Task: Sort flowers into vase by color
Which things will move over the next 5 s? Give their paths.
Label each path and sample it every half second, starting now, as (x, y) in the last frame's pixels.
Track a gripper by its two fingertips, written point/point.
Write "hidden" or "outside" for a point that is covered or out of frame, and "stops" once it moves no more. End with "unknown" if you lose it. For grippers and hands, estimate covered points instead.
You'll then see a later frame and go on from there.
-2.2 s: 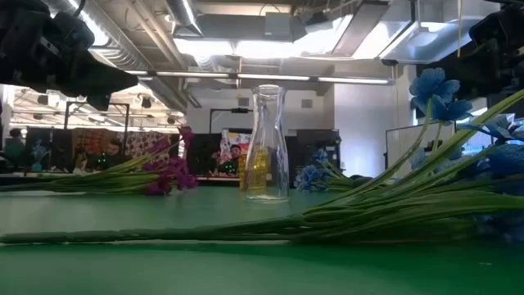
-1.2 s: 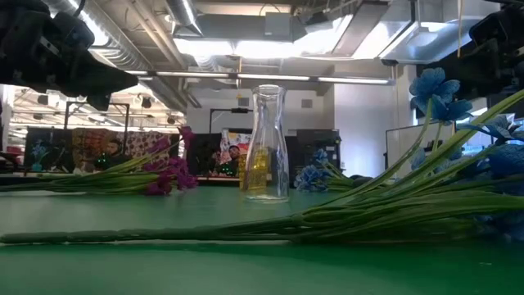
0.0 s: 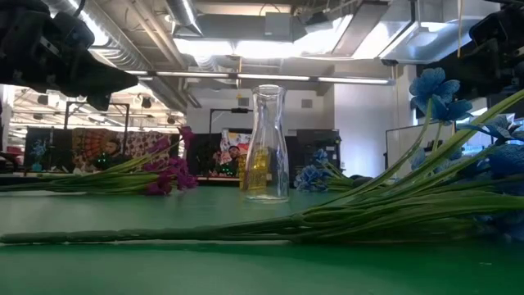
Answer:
robot's left gripper: (135, 80)/(135, 80) (135, 80)/(135, 80) (135, 80)/(135, 80) (135, 81)/(135, 80) (135, 80)/(135, 80) (135, 80)/(135, 80) (135, 81)/(135, 81) (137, 54)/(137, 54) (143, 73)/(143, 73) (139, 85)/(139, 85) (107, 115)/(107, 115)

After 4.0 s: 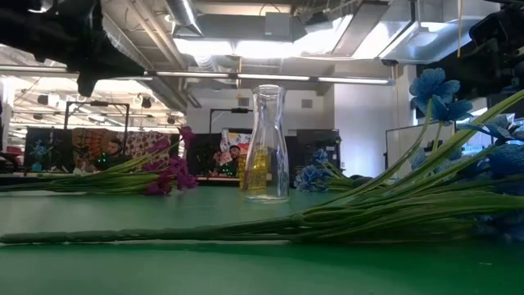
pink tulip: hidden hidden hidden hidden hidden hidden (67, 177) (71, 168) (77, 156) (91, 128) (121, 81)
purple flower bunch: (121, 174) (121, 174) (121, 174) (121, 174) (121, 174) (121, 174) (121, 174) (116, 174) (109, 174) stops
robot's left gripper: (143, 73)/(143, 73) (139, 85)/(139, 85) (107, 115)/(107, 115) (74, 141)/(78, 139) (71, 149)/(85, 145) (73, 161)/(89, 160) (80, 171)/(97, 169) (79, 183)/(92, 184) (84, 180)/(85, 180) (132, 122)/(132, 121) (165, 73)/(165, 73)

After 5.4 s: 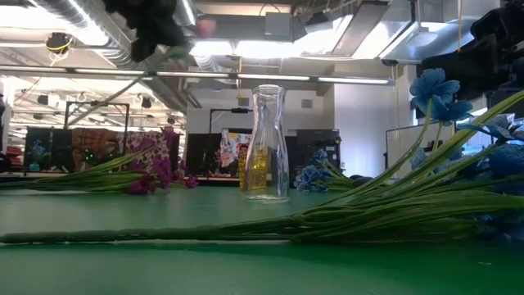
pink tulip: (154, 66) (190, 43) (201, 39) (211, 36) (219, 35) (226, 34) (235, 37) (243, 53) (247, 65) (248, 81) (249, 98)
robot's left gripper: (192, 45)/(192, 44) outside (215, 11)/(215, 10) (226, 18)/(226, 18) outside outside (243, 9)/(243, 8) (247, 23)/(247, 22) (252, 42)/(252, 42) (253, 54)/(253, 53) (256, 84)/(257, 83)
robot's right gripper: (424, 66)/(423, 67) (411, 72)/(411, 73) (405, 81)/(405, 82) (406, 68)/(406, 69) (412, 42)/(411, 43) (391, 45)/(390, 46) (365, 56)/(365, 56) (359, 64)/(359, 64) stops

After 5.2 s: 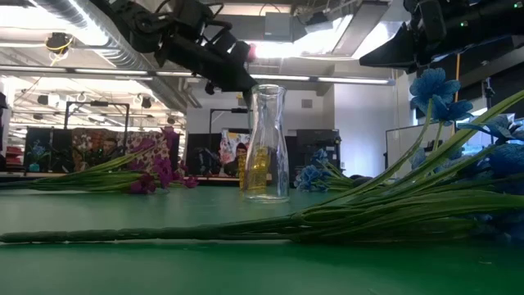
robot's left gripper: (256, 89)/(259, 88) (255, 87)/(261, 86) (246, 70)/(255, 70) (213, 50)/(222, 50) (195, 34)/(202, 31) (195, 21)/(198, 16) (195, 15)/(197, 11) outside (175, 24)/(175, 24) (174, 34)/(175, 33) (174, 34)/(175, 34)
robot's right gripper: (359, 63)/(359, 63) (359, 64)/(359, 65) (360, 67)/(360, 67) (360, 66)/(360, 67) (358, 85)/(359, 86) (359, 124)/(360, 124) (357, 128)/(357, 128) (355, 135)/(355, 135) (346, 125)/(346, 126) (354, 158)/(356, 158) (361, 161)/(365, 162)

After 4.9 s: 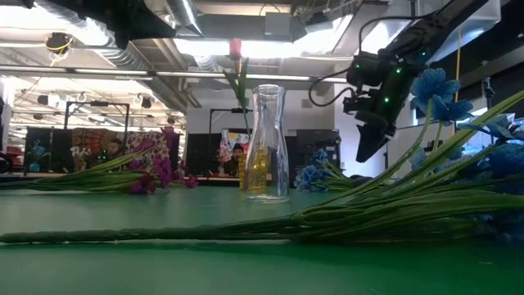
pink tulip: (242, 98) (240, 98) (229, 110) stops
blue flower bunch: (336, 178) (336, 178) (334, 178) (333, 178) (330, 149) (327, 119) (324, 90) (292, 23) (273, 20) (267, 43) (256, 74)
robot's left gripper: (174, 34)/(175, 34) (174, 35)/(174, 35) (173, 38)/(173, 38) (173, 38)/(173, 38) (173, 39)/(173, 39) (172, 42)/(172, 42) (172, 43)/(172, 42) (172, 43)/(172, 42) (171, 43)/(172, 43) (172, 44)/(172, 44) (178, 59)/(178, 59)
robot's right gripper: (358, 161)/(362, 161) (365, 172)/(369, 172) (369, 193)/(373, 192) (369, 193)/(373, 192) (372, 193)/(372, 192) (366, 167)/(366, 167) (330, 100)/(330, 100) (291, 34)/(291, 34) (270, 41)/(270, 41) (261, 61)/(261, 61) (253, 89)/(253, 90)

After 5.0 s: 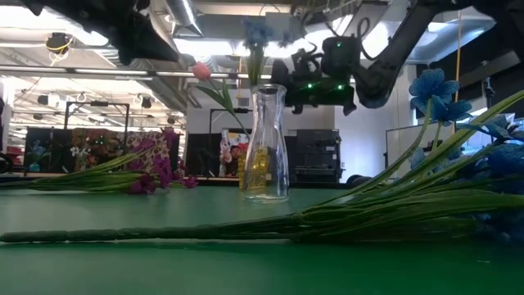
blue flower bunch: (256, 74) (252, 87) (247, 96) (249, 105) (249, 112) stops
robot's right gripper: (253, 89)/(253, 90) (251, 104)/(251, 105) (248, 109)/(252, 113) (259, 101)/(264, 107) (289, 85)/(292, 93) (336, 81)/(336, 88) (368, 101)/(369, 106) (405, 99)/(407, 103) (438, 163)/(443, 163) (426, 178)/(434, 179) (424, 190)/(432, 190)

